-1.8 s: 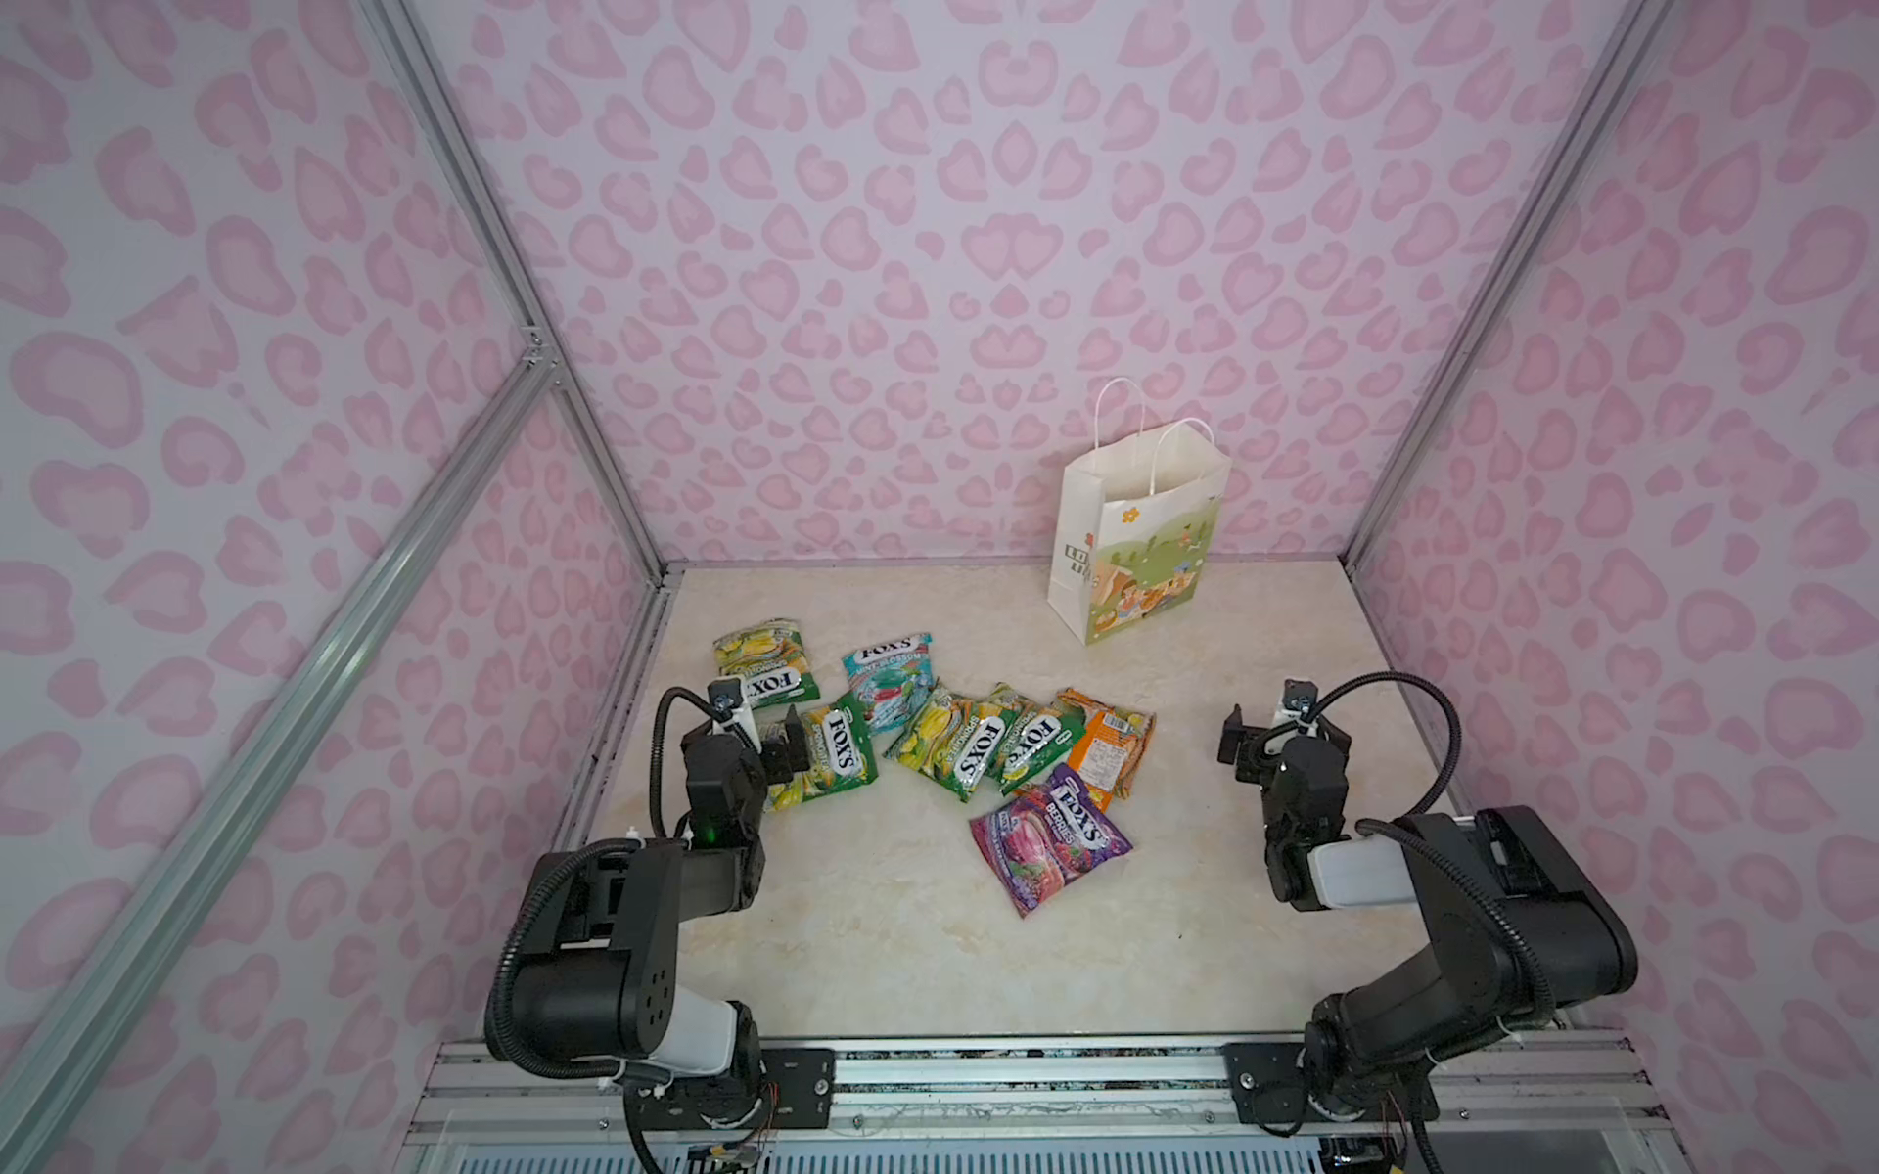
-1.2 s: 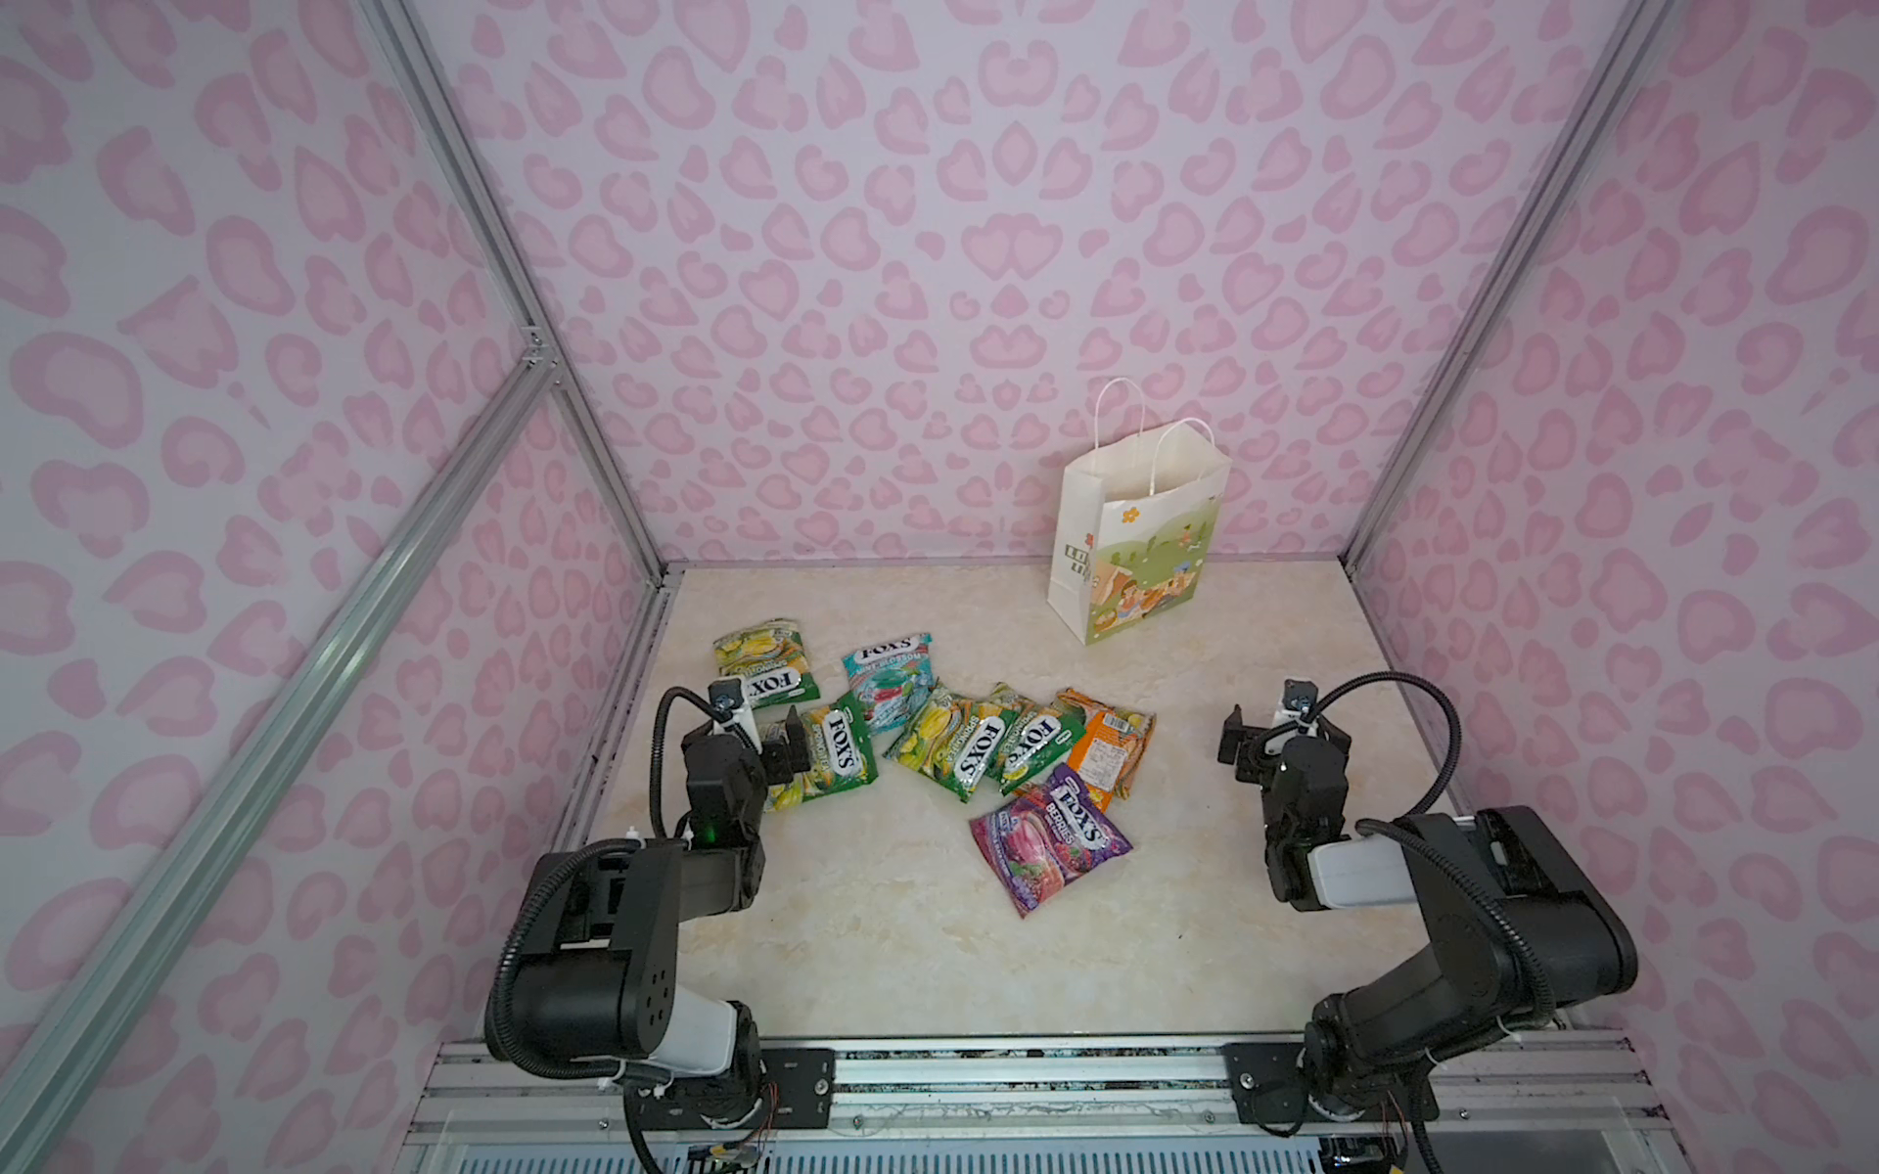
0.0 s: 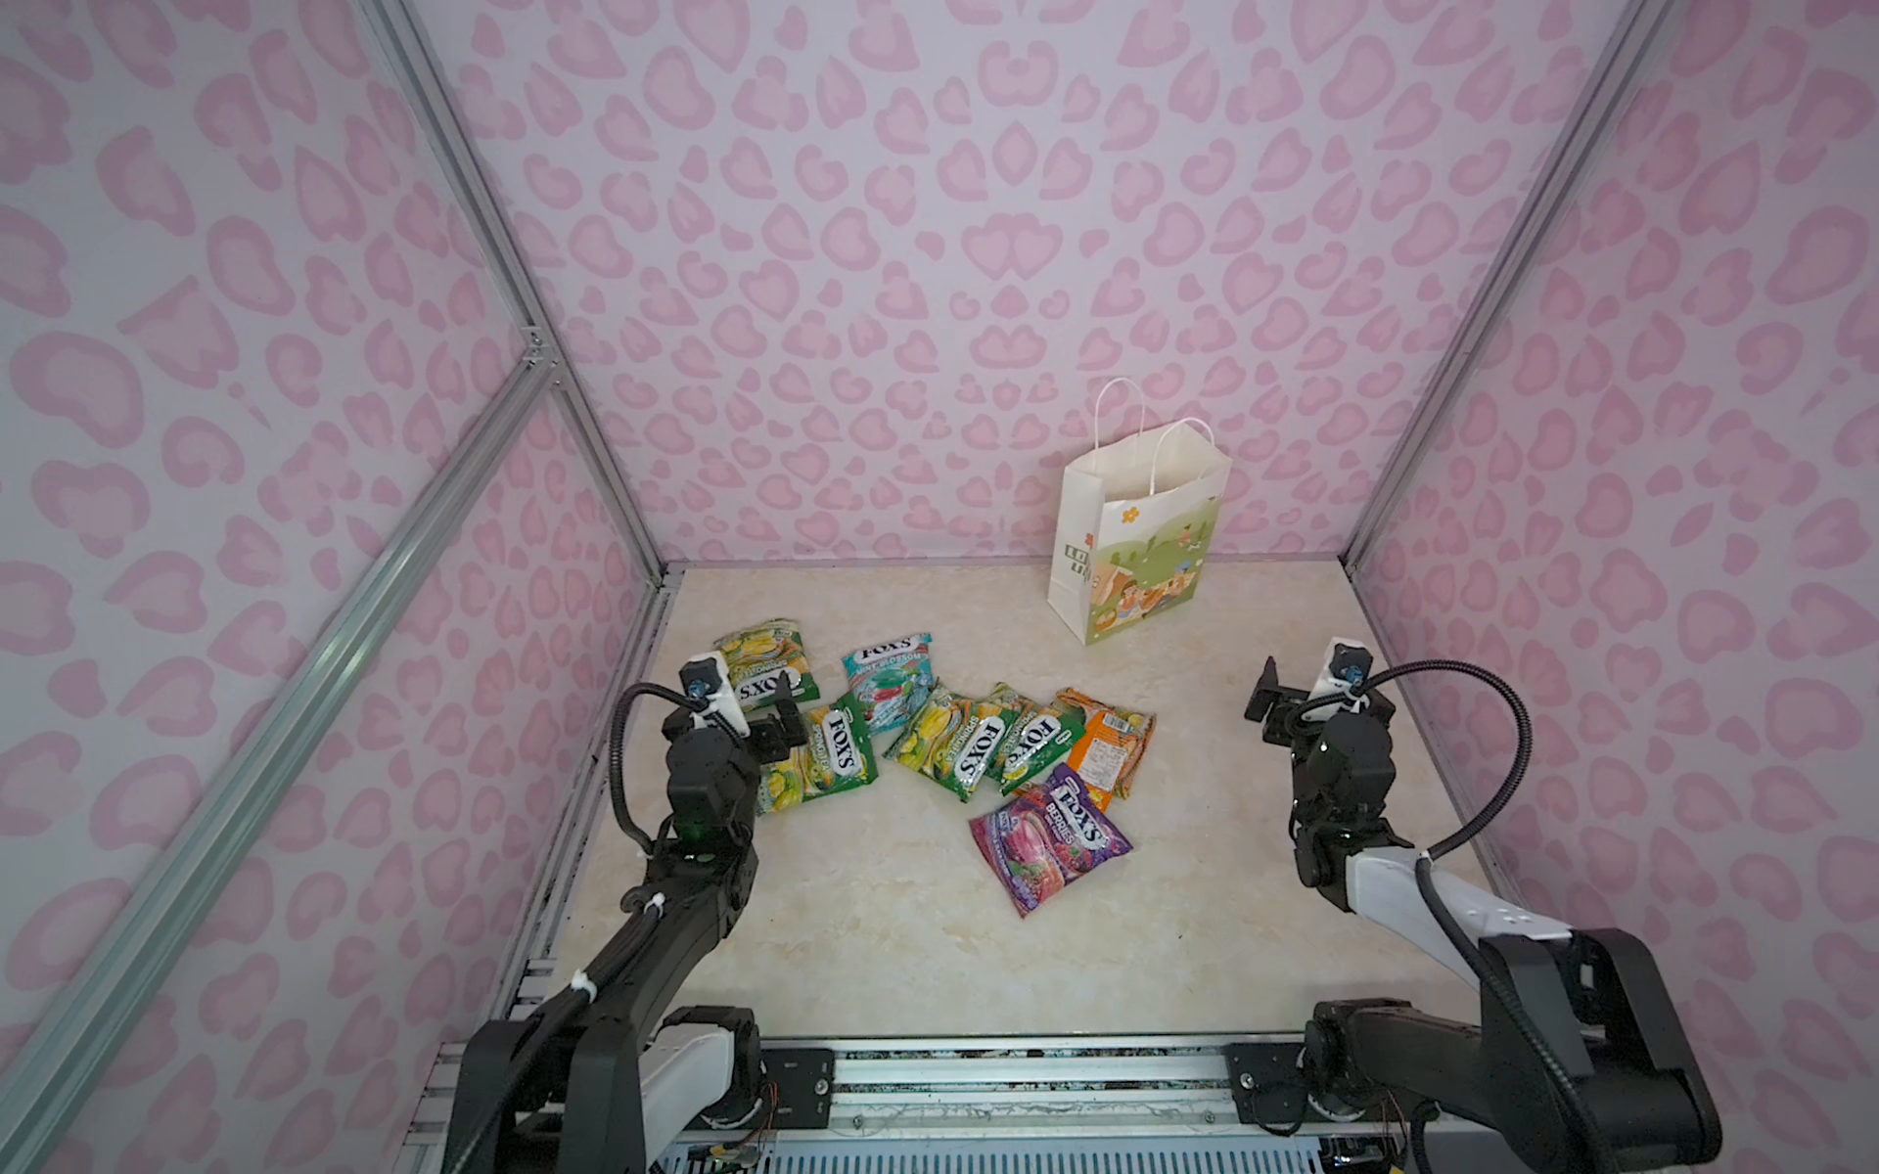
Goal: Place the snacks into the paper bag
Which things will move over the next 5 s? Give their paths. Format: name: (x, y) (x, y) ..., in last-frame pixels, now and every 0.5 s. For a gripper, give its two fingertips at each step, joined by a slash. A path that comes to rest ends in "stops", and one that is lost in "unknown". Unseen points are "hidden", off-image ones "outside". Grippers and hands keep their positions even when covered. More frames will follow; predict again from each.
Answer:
white paper bag: (1136, 534) (1136, 534) (1136, 534) (1136, 534) (1136, 534) (1137, 534) (1142, 536) (1154, 521) (1217, 516) (1286, 589) (1271, 683)
robot's left gripper: (707, 690)/(783, 676) (685, 690)/(746, 645) (743, 744)/(814, 720) (744, 764)/(817, 743) (745, 765)/(818, 745) (744, 766)/(817, 746) (744, 766)/(817, 747) (744, 767)/(817, 747) (748, 768)/(821, 748) (843, 777)/(910, 768) (885, 794)/(954, 794)
robot's right gripper: (1271, 661)/(1353, 678) (1408, 618)/(1447, 682) (1290, 521)/(1321, 594) (1204, 463)/(1214, 512) (1178, 486)/(1185, 520) (1173, 505)/(1181, 536) (1184, 520)/(1189, 540) (1193, 522)/(1195, 528) (1262, 505)/(1263, 507) (1357, 588)/(1358, 590) (1334, 686)/(1337, 687)

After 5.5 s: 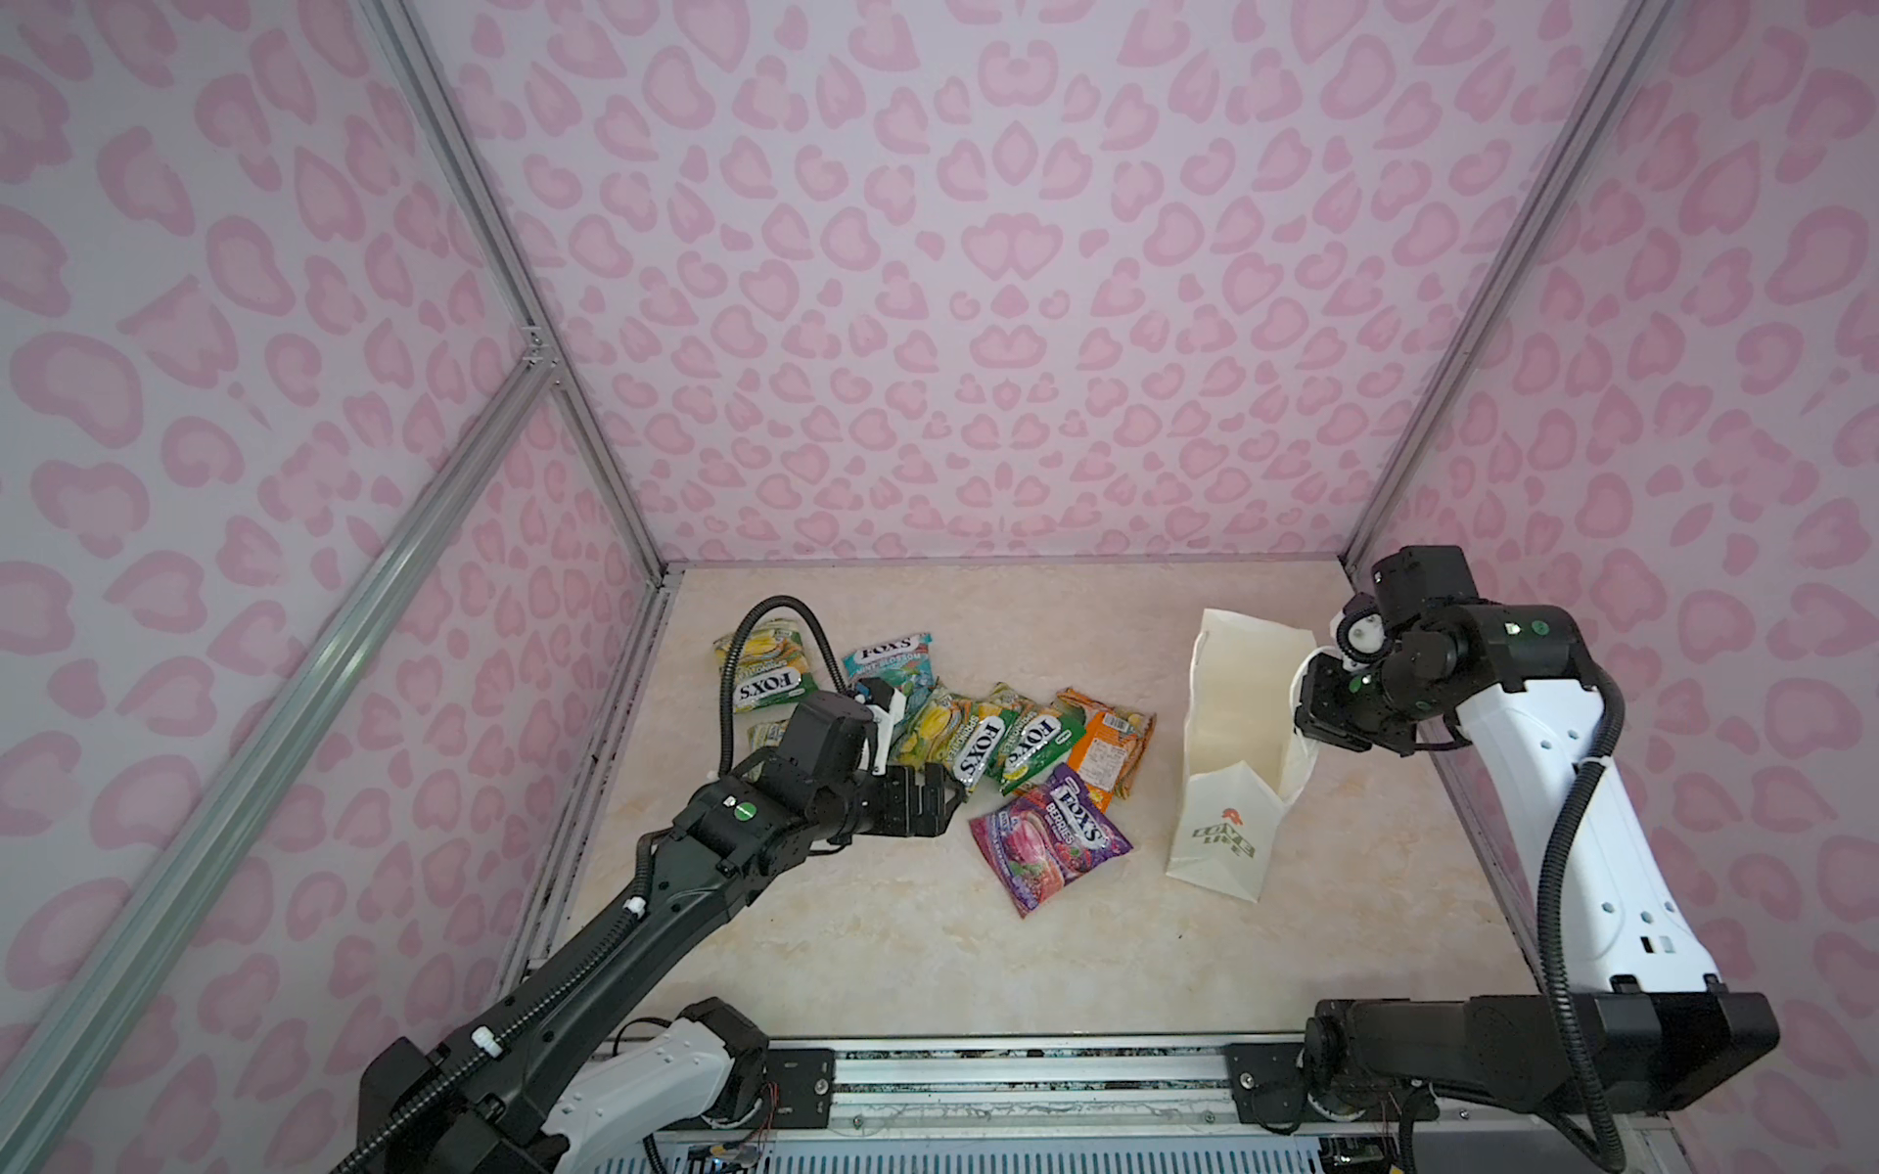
white paper bag: (1242, 754) (1212, 754) (1204, 753) (1198, 751) stops
green and yellow Fox's packet: (816, 751) (816, 751) (816, 751) (816, 751) (816, 751) (832, 729) (851, 717) (854, 712) (852, 710) (849, 712) (827, 706)
robot's left gripper: (894, 790)/(963, 793) (910, 788)/(978, 786) (898, 795)/(961, 769) (734, 819)/(784, 764) (745, 815)/(790, 765) (798, 788)/(832, 744) (844, 784)/(865, 740) (853, 773)/(856, 733) (853, 754)/(852, 726) (847, 751)/(848, 742) (826, 733)/(829, 726)
robot's right gripper: (1299, 728)/(1301, 729) (1262, 722)/(1264, 723) (1256, 720)/(1257, 721) (1237, 724)/(1238, 725) (1230, 721)/(1232, 722) stops

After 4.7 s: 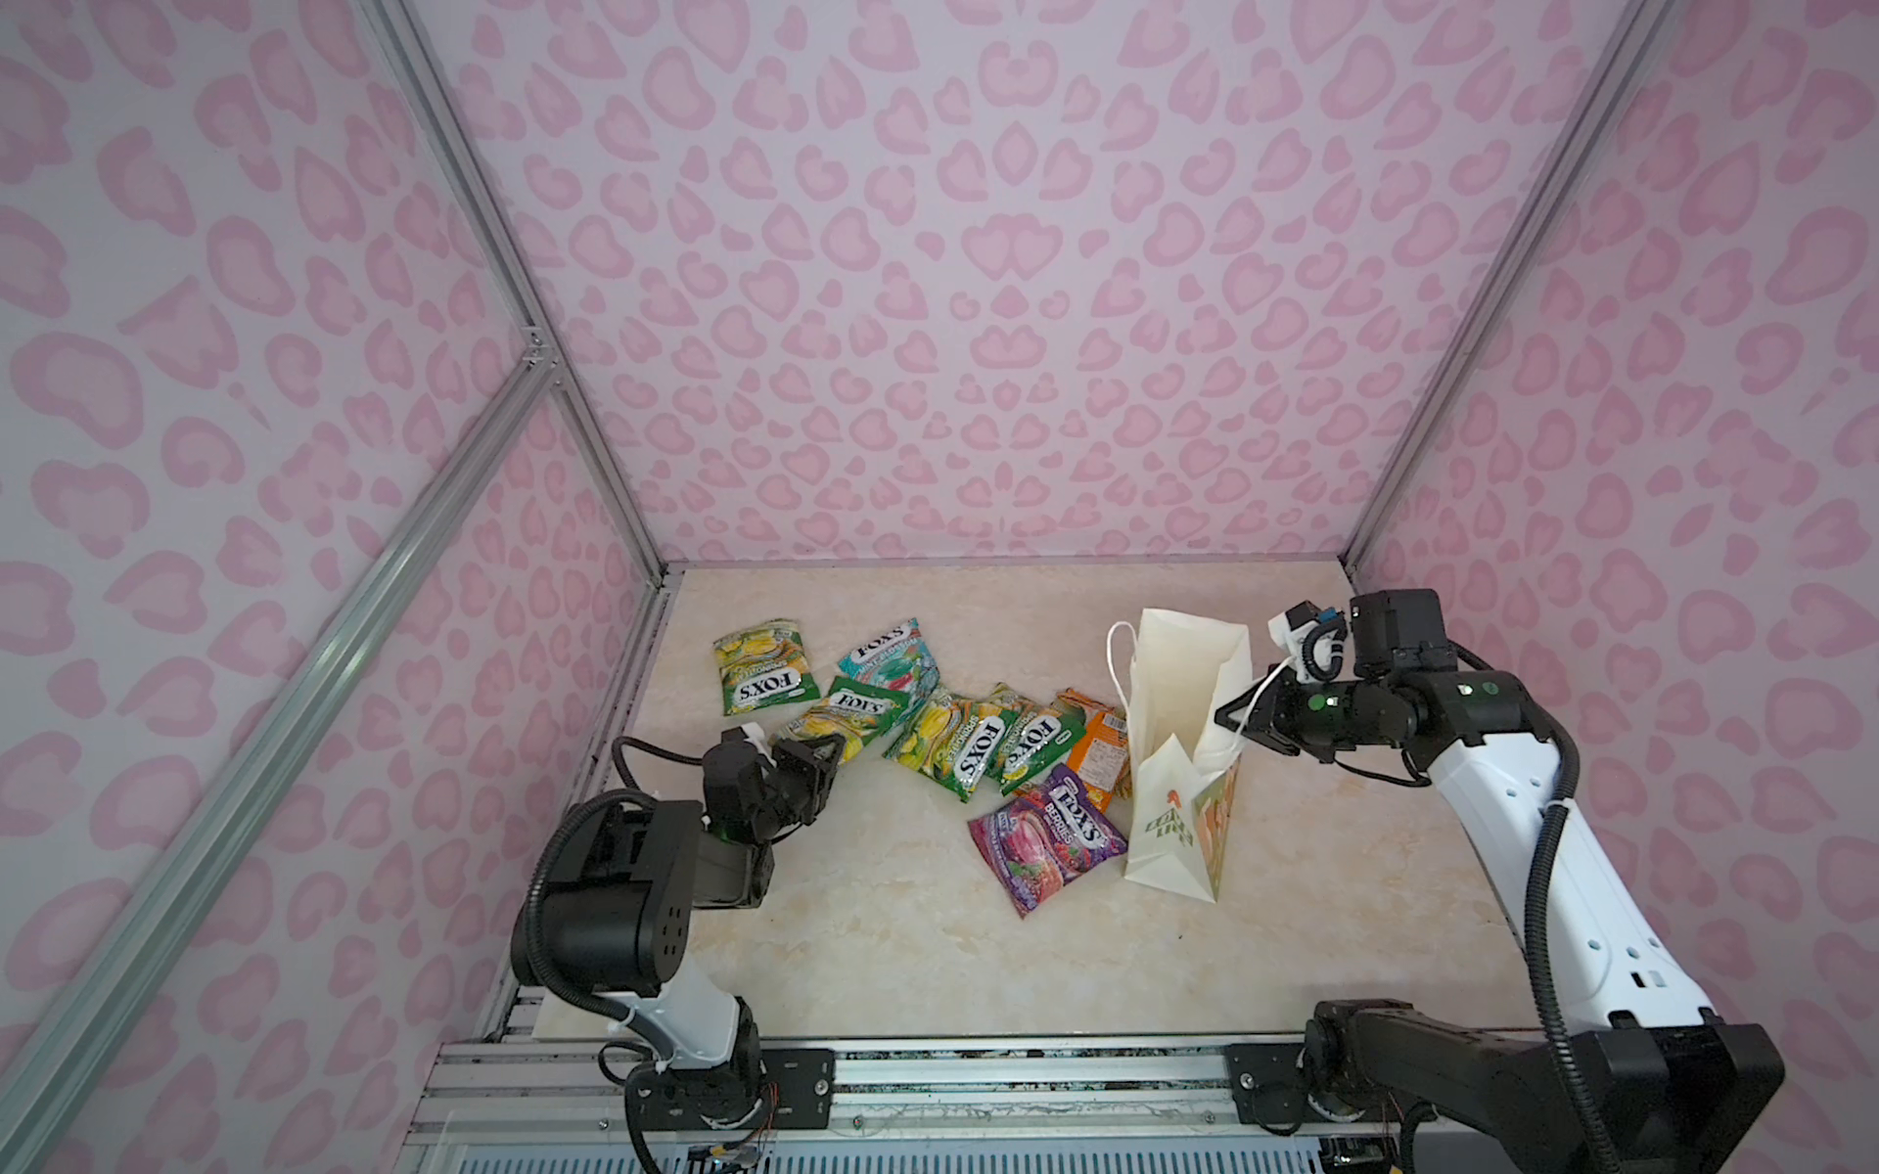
green and yellow Fox's packet: (849, 716) (813, 699) (784, 663) (912, 600) (1099, 597) hidden hidden hidden hidden hidden hidden
robot's left gripper: (842, 748)/(843, 739) (810, 722)/(813, 716) (784, 683)/(790, 679) (866, 627)/(874, 628) (1100, 622)/(1108, 629) (1228, 676)/(1234, 686) (1200, 716)/(1206, 725) (1197, 725)/(1202, 734) (1187, 703)/(1216, 750) (1198, 676)/(1241, 734) (1172, 665)/(1226, 725)
robot's right gripper: (1217, 717)/(1218, 717) (1217, 718)/(1219, 718) (1219, 717)/(1220, 718) (1219, 717)/(1220, 718) (1231, 718)/(1232, 719) (1234, 725)/(1235, 726) (1236, 725)/(1237, 726) (1238, 727)/(1239, 727) (1243, 731)/(1244, 731) (1254, 728)/(1266, 733) (1275, 712)/(1302, 723)

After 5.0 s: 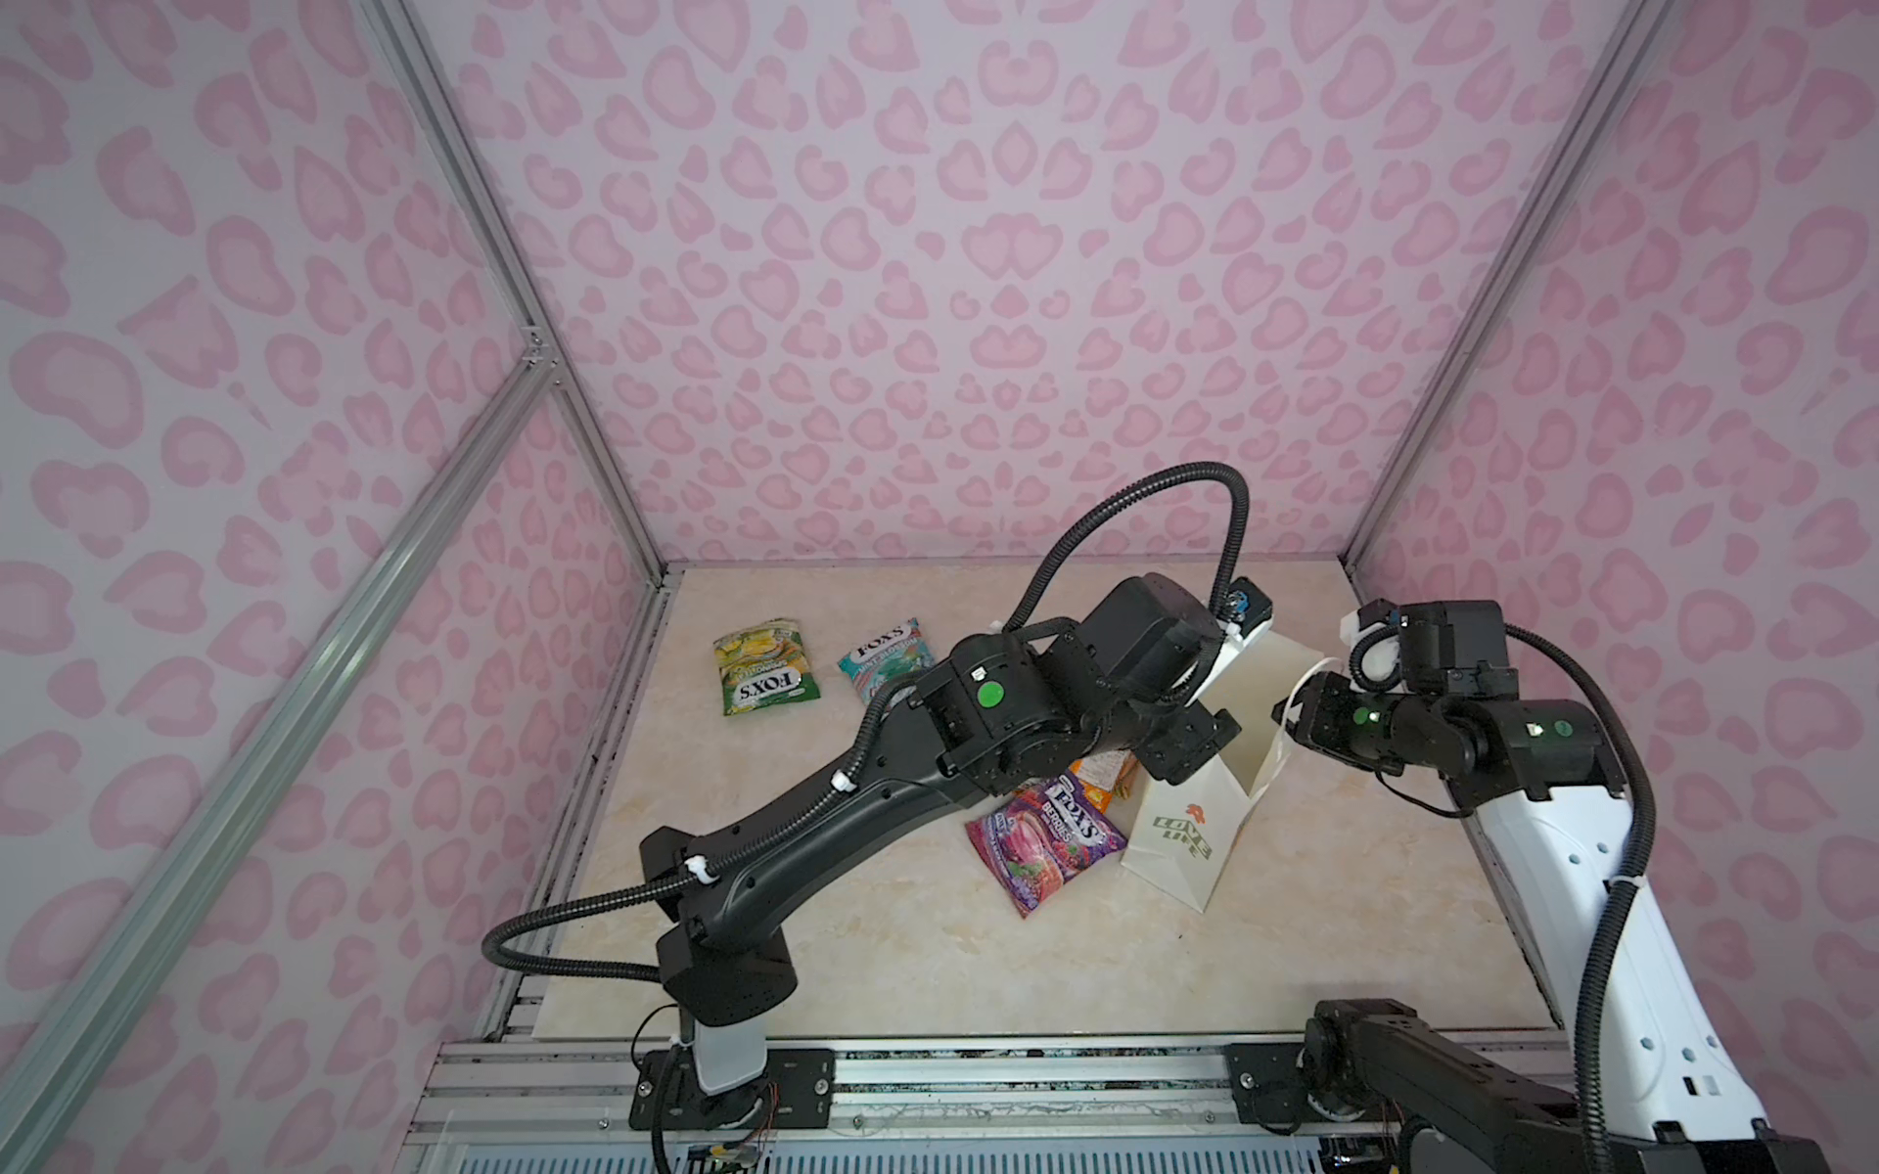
robot's left gripper: (1171, 665)/(1225, 725) (1044, 677)/(1111, 726) (928, 708)/(1001, 740) (787, 723)/(863, 701) (719, 730)/(773, 680) (707, 722)/(746, 678) (729, 705)/(761, 660) (747, 691)/(772, 657) (778, 690)/(787, 675) (787, 674)/(788, 672) (787, 632)/(788, 631)

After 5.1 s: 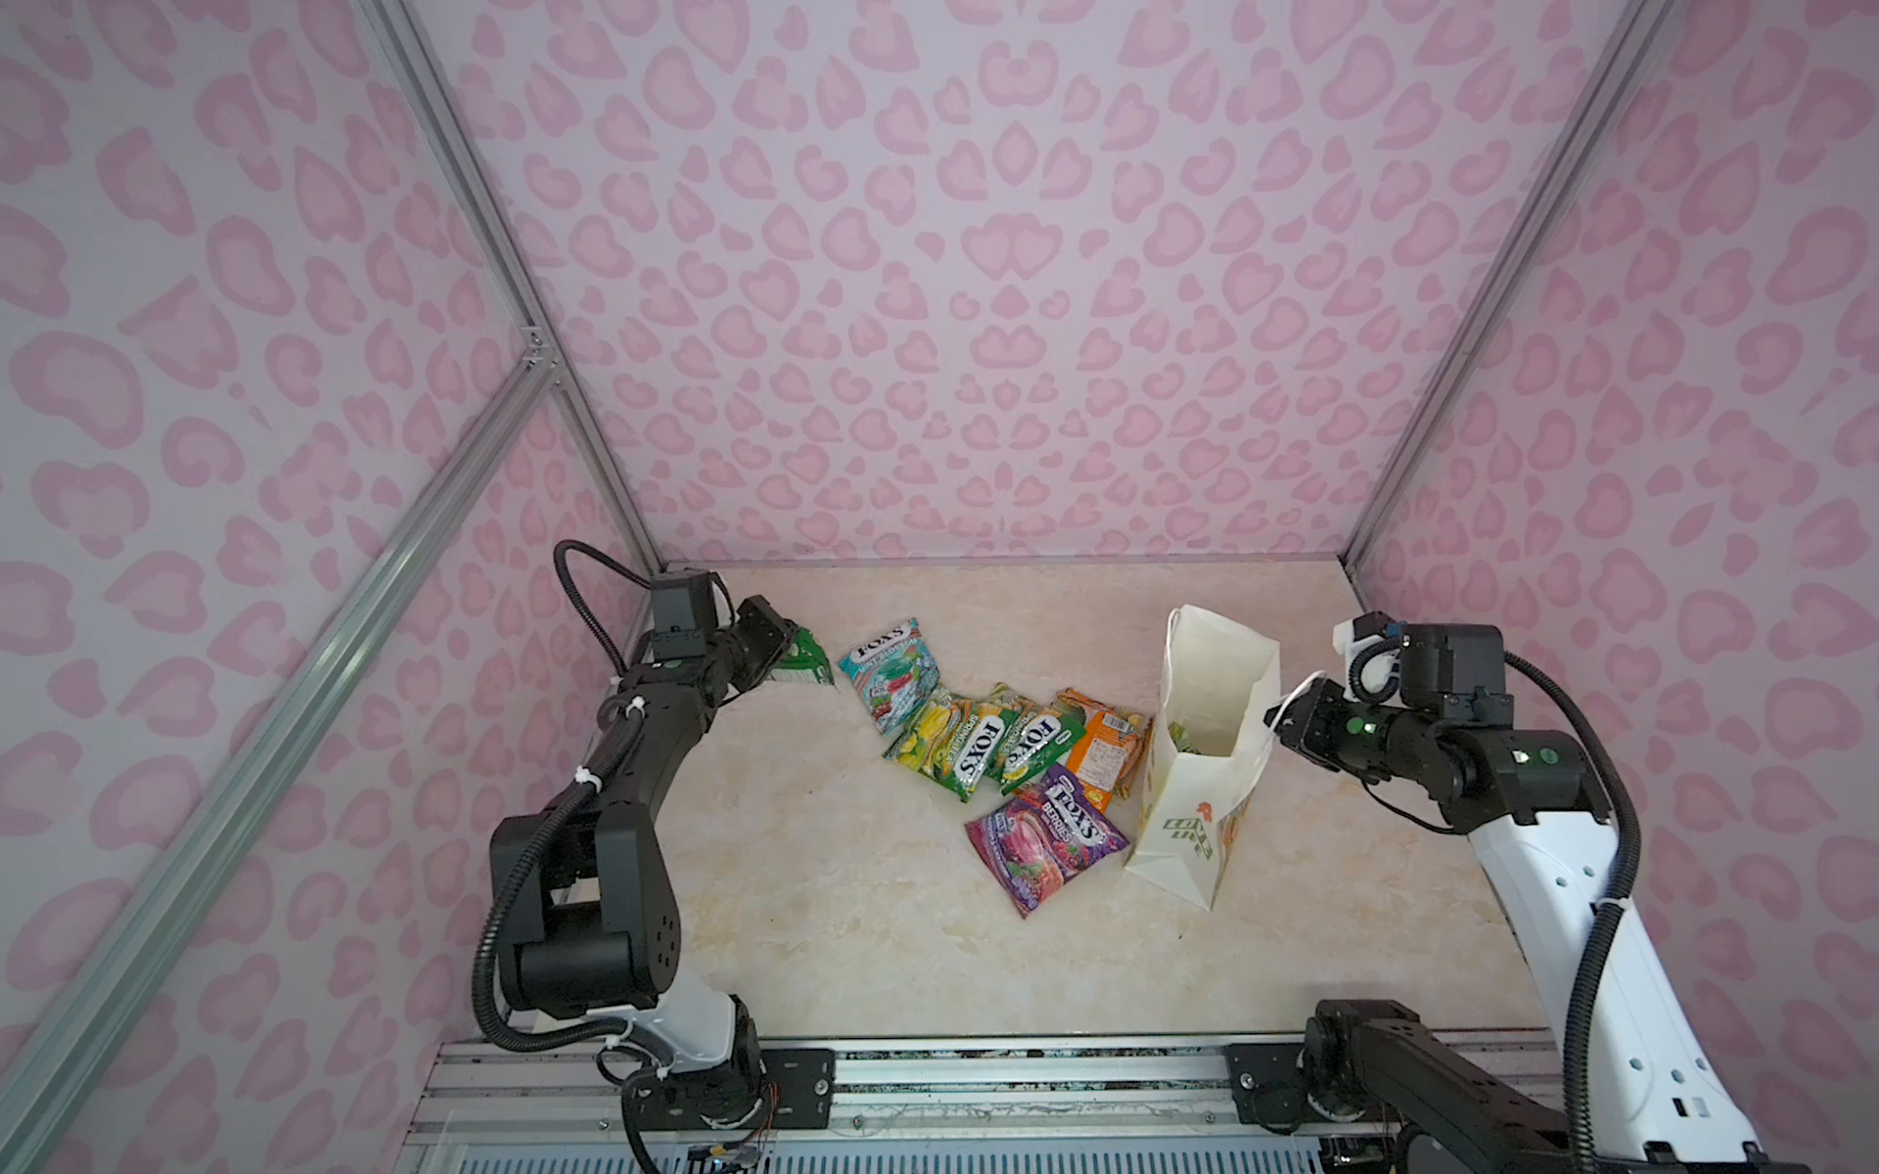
green and yellow Fox's packet: (784, 649) (931, 637) (951, 688) (952, 691) (954, 693) (958, 689) (969, 678) (978, 669) (987, 660) stops
robot's left gripper: (796, 626)/(796, 625) (929, 614)/(930, 613) (911, 725)/(929, 711) (903, 719)/(942, 681) (917, 700)/(947, 664) (934, 692)/(954, 664) (946, 655)/(955, 641) (940, 648)/(971, 615) (948, 687)/(986, 644) (958, 682)/(992, 637) (976, 661)/(993, 632)

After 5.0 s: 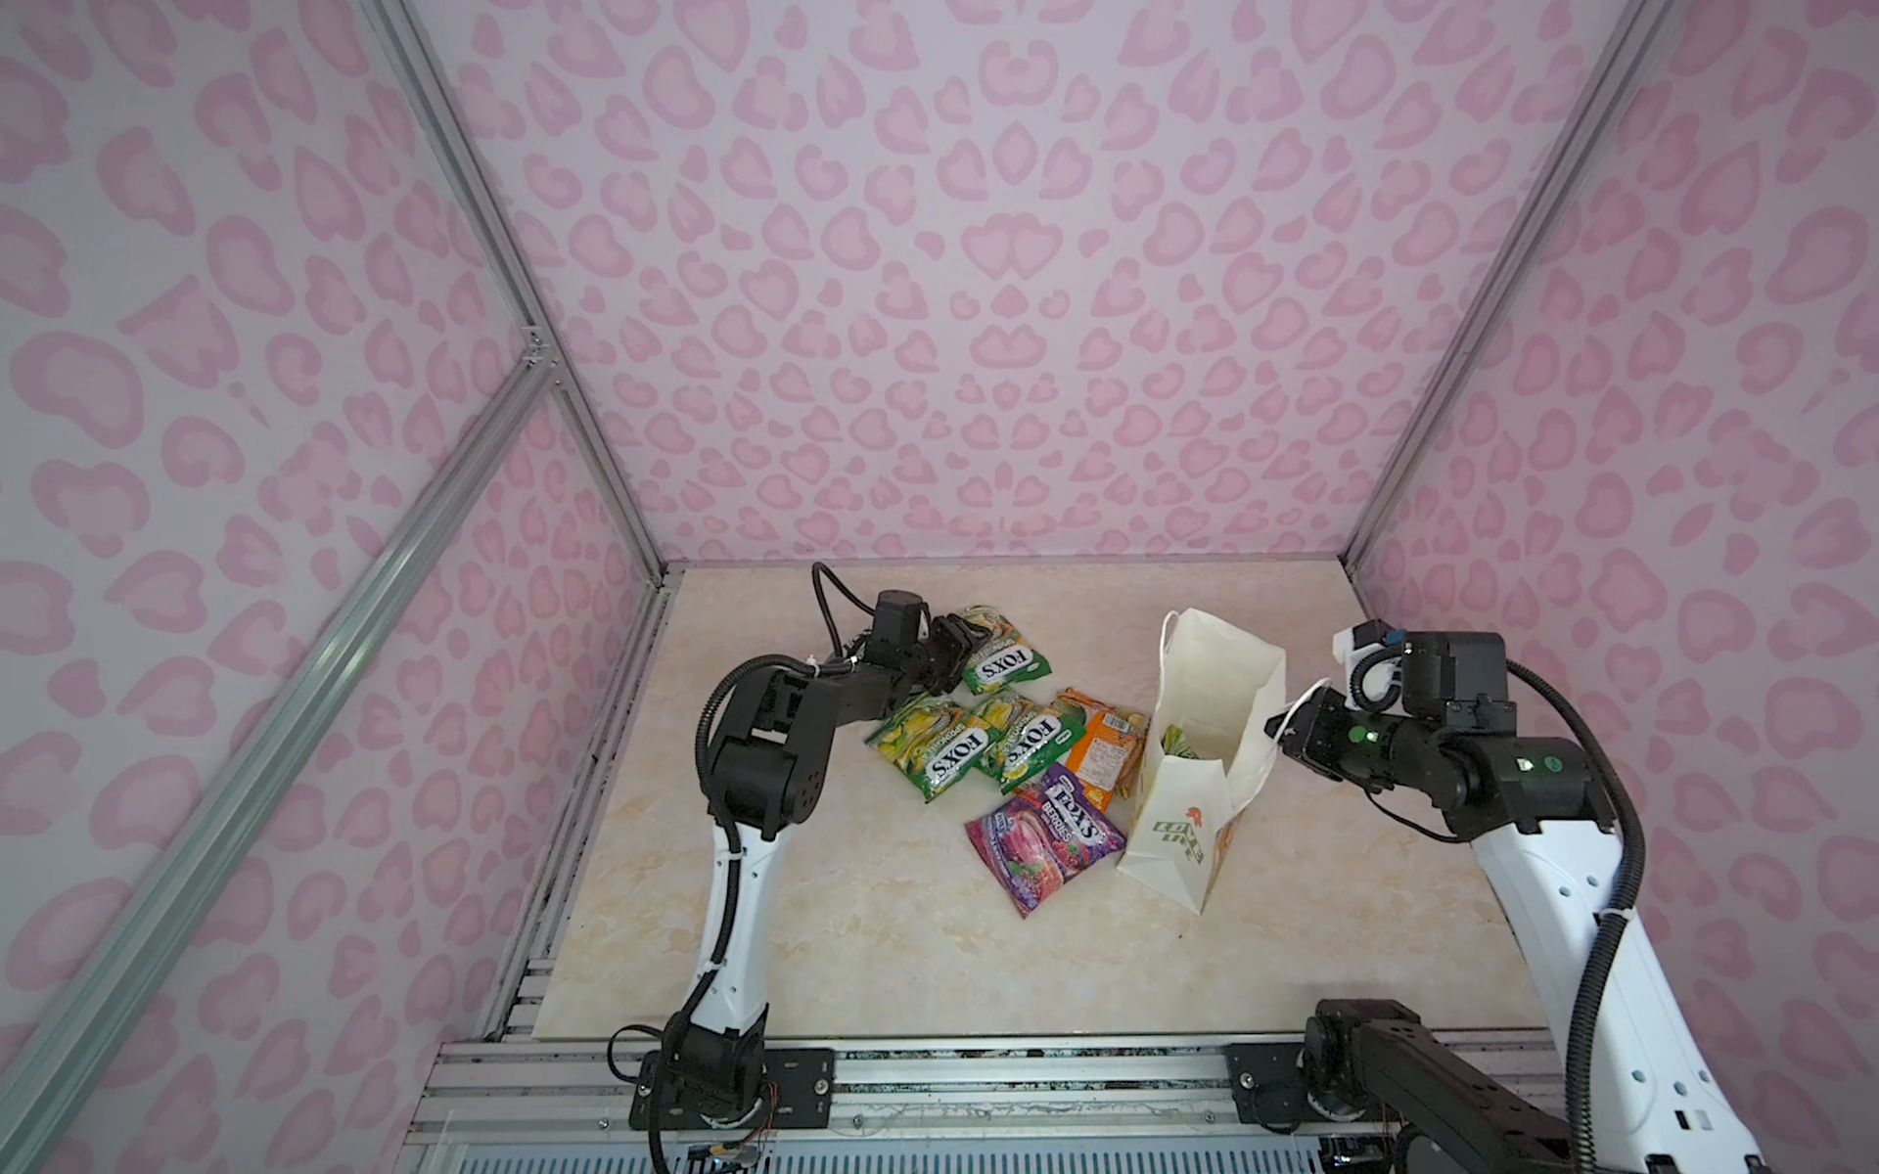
green and yellow Fox's packet: (995, 649) (995, 631) (997, 614) (986, 572) (1015, 557) (1118, 567) (1246, 626) (1227, 682) (1214, 711) (1210, 728) hidden
robot's left gripper: (977, 660)/(993, 633) (990, 630)/(994, 621) (991, 610)/(994, 606) (979, 555)/(982, 552) (979, 562)/(984, 560) (1143, 562)/(1150, 564) (1241, 616)/(1249, 620) (1231, 680)/(1239, 684) (1222, 708)/(1229, 712) (1210, 720)/(1224, 728) (1229, 693)/(1280, 718)

